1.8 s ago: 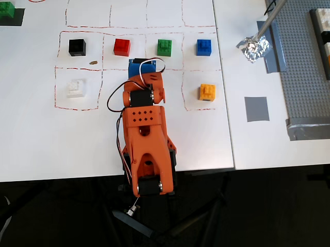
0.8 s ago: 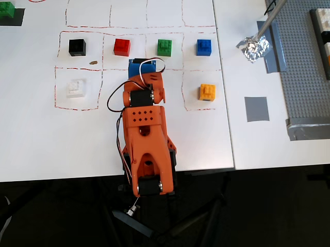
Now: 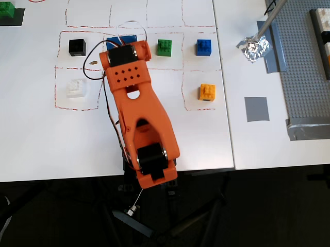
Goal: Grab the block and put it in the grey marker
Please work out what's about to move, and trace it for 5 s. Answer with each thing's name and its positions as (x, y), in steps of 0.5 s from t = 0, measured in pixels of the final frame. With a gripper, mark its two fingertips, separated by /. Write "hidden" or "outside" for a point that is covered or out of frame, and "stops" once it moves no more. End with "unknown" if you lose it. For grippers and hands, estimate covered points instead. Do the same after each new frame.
gripper: (119, 57)/(119, 57) (102, 37)/(103, 37) (108, 48)/(131, 47) (110, 52)/(138, 51) (114, 55)/(140, 55) (118, 50)/(138, 50) (119, 54)/(132, 54) (119, 56)/(132, 55) (130, 53)/(145, 50) (181, 73)/(197, 72) (219, 90)/(234, 91)

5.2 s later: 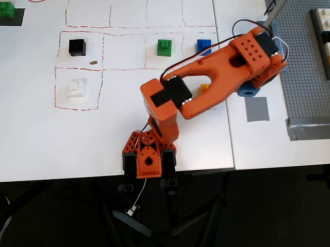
gripper: (232, 90)/(247, 91) (254, 102)/(269, 103) (252, 109)/(266, 110) (254, 115)/(268, 115) (252, 115)/(278, 117) (241, 76)/(256, 75) (183, 36)/(185, 36) (152, 36)/(152, 36) (149, 60)/(149, 60) (143, 60)/(143, 60) (136, 62)/(136, 62)

